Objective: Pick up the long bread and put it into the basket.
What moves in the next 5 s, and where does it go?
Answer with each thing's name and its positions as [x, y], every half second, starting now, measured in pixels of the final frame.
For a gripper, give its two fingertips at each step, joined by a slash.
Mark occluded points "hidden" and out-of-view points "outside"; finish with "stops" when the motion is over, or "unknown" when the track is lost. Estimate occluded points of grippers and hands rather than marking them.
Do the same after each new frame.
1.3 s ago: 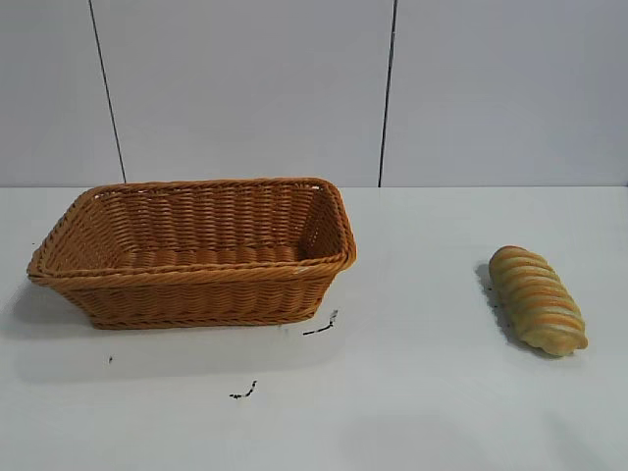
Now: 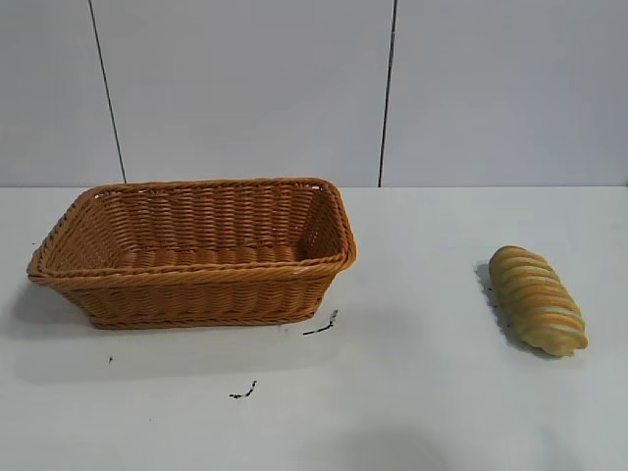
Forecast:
long ridged bread: [537, 299] [537, 299] [537, 299] [537, 299] [537, 299] [548, 302] [522, 183] [412, 52] [256, 88] [206, 155] [194, 211]
black robot gripper: outside [591, 210]/[626, 210] [535, 231]/[621, 231] [505, 288]/[601, 285] [494, 310]/[588, 308] [527, 310]/[575, 303] [509, 192]/[543, 182] [398, 62]/[427, 52] [251, 109]/[267, 94] [205, 179]/[217, 163] [191, 224]/[205, 206]

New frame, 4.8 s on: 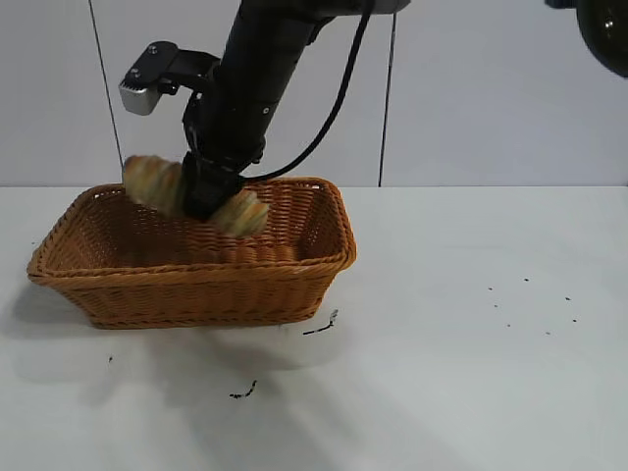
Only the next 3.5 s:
long ridged bread: [195, 195] [190, 242] stops
black robot gripper: [195, 219]/[207, 202] [184, 230]/[205, 211] [254, 137]/[323, 131] [439, 118]/[516, 122] [500, 89]/[582, 96] [523, 71]/[612, 79] outside outside

